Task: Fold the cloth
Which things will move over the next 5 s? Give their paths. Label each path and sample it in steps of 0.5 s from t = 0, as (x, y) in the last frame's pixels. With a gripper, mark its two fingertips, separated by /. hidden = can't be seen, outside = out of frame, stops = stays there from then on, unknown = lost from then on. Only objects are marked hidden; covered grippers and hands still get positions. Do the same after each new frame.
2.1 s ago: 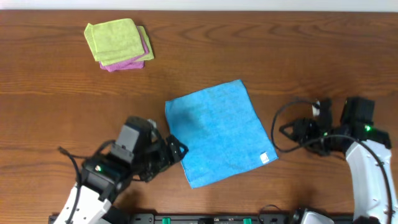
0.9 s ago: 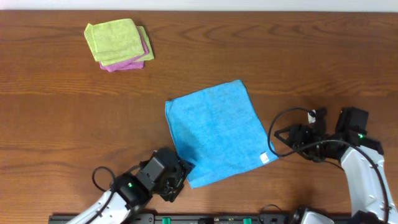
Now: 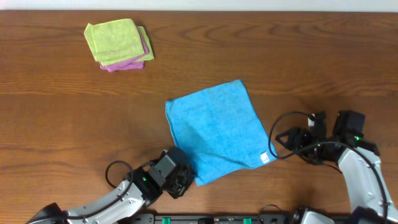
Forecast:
blue cloth: (218, 131) (217, 132) (216, 132) (215, 132) (214, 129) (213, 121) (212, 114) (214, 109) (217, 105) stops
robot's left gripper: (195, 176)/(196, 175) (191, 170)/(191, 169) (188, 166)/(188, 166) (184, 162)/(184, 161) (184, 162)/(184, 161) (179, 142)/(179, 141) (171, 130)/(171, 129) (168, 113)/(168, 113) (167, 99)/(167, 99) (167, 100)/(168, 98) (167, 102)/(175, 95)
robot's right gripper: (277, 137)/(288, 146) (273, 138)/(284, 147) (262, 138)/(270, 145) (258, 150)/(265, 157) (263, 163)/(263, 163) (267, 146)/(267, 146) (258, 115)/(258, 115) (258, 103)/(258, 103) (255, 90)/(255, 90) (243, 87)/(257, 92) (250, 87)/(267, 92)

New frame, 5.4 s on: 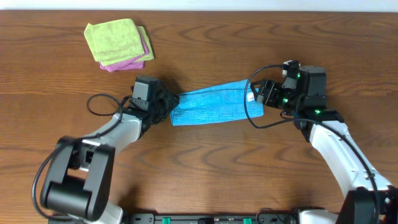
blue cloth: (218, 105) (218, 105) (218, 105) (216, 105) (215, 105) (213, 105) (213, 105) (213, 105) (212, 105) (212, 105) (204, 105)
robot's left gripper: (171, 104)/(178, 97) (178, 99)/(181, 95) (181, 102)/(181, 101) (177, 95)/(177, 94) (171, 100)/(172, 100) (157, 105)/(169, 92) (181, 100)/(181, 99) (180, 109)/(180, 109) stops
robot's right gripper: (251, 85)/(268, 90) (252, 88)/(267, 93) (252, 88)/(267, 93) (252, 89)/(267, 94) (252, 89)/(267, 95) (250, 92)/(266, 98) (248, 106)/(264, 113) (246, 109)/(264, 118) (243, 106)/(259, 115) (241, 105)/(247, 109) (239, 96)/(239, 96)

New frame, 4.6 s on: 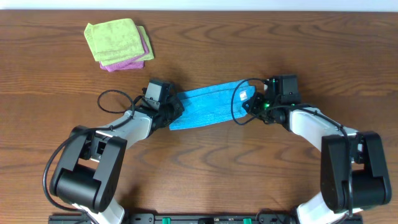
blue cloth: (212, 105) (202, 105) (192, 105) (186, 106) (183, 108) (179, 110) (179, 110) (179, 110) (178, 110) (177, 111) (180, 108)
robot's left gripper: (180, 109)/(180, 108) (179, 109)/(179, 108) (175, 107)/(176, 107) (168, 105)/(168, 104) (156, 94)/(156, 94) (149, 95)/(150, 94) (144, 94)/(144, 94) (144, 94)/(144, 94) (133, 90)/(136, 88) (132, 91)/(138, 87) (133, 96)/(139, 91)
robot's right gripper: (244, 105)/(245, 106) (233, 91)/(233, 91) (199, 96)/(199, 96) (187, 103)/(187, 103) (181, 105)/(181, 105) (174, 109)/(174, 109) (164, 117)/(166, 116) (149, 125)/(161, 119) (149, 112)/(163, 106) (158, 116)/(175, 109) (167, 123)/(184, 110)

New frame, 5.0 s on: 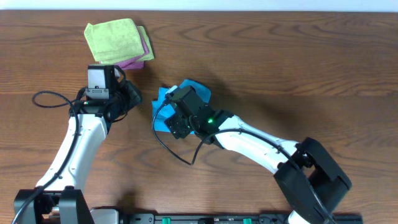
robot's left gripper: (133, 96)/(139, 91) (133, 97)/(139, 93) (133, 97)/(139, 92) (133, 97)/(139, 92) (132, 95)/(139, 91) (132, 95)/(139, 91) (133, 91)/(139, 86) (135, 91)/(141, 86) (137, 93)/(142, 89) (130, 94)/(135, 89) (124, 94)/(129, 89)
robot's right gripper: (167, 123)/(184, 110) (165, 116)/(180, 101) (169, 115)/(173, 110) (165, 110)/(165, 110) (159, 127)/(159, 127) (153, 133)/(162, 120) (158, 98)/(176, 85) (182, 78)/(203, 71) (174, 87)/(189, 82) (173, 90)/(186, 86) (175, 89)/(181, 87)

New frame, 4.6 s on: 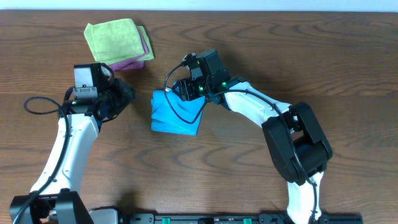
blue cloth: (178, 110) (177, 110) (174, 108) (174, 110) (174, 110) (175, 109) (176, 109) (175, 109) (171, 109) (169, 110) (168, 110)
robot's right gripper: (173, 90)/(185, 85) (175, 90)/(178, 89) (166, 84)/(166, 84) (156, 100)/(156, 100) (159, 105)/(162, 103) (147, 111)/(167, 97) (159, 107)/(179, 95) (169, 101)/(169, 101) (158, 97)/(158, 97) (146, 113)/(156, 102) (152, 114)/(173, 95)

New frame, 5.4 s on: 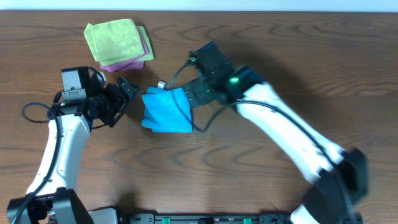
blue cloth: (167, 110) (167, 110) (167, 110) (167, 110) (169, 109) (174, 104) (171, 85) (149, 34) (135, 20) (128, 18) (125, 24)
robot's left gripper: (126, 110)/(141, 90) (141, 135)/(152, 112) (156, 141)/(164, 118) (162, 140)/(172, 116) (162, 132)/(172, 111) (172, 116)/(173, 116) (177, 83)/(177, 82) (141, 30)/(141, 30) (132, 15)/(132, 14) (118, 16)/(118, 16) (121, 25)/(122, 25)
robot's right gripper: (191, 91)/(221, 78) (239, 96)/(278, 85) (287, 138)/(328, 132) (293, 145)/(334, 139) (292, 144)/(334, 139) (292, 144)/(334, 139) (294, 143)/(335, 139) (294, 144)/(336, 140) (291, 142)/(333, 139) (292, 137)/(334, 134) (293, 137)/(335, 134)

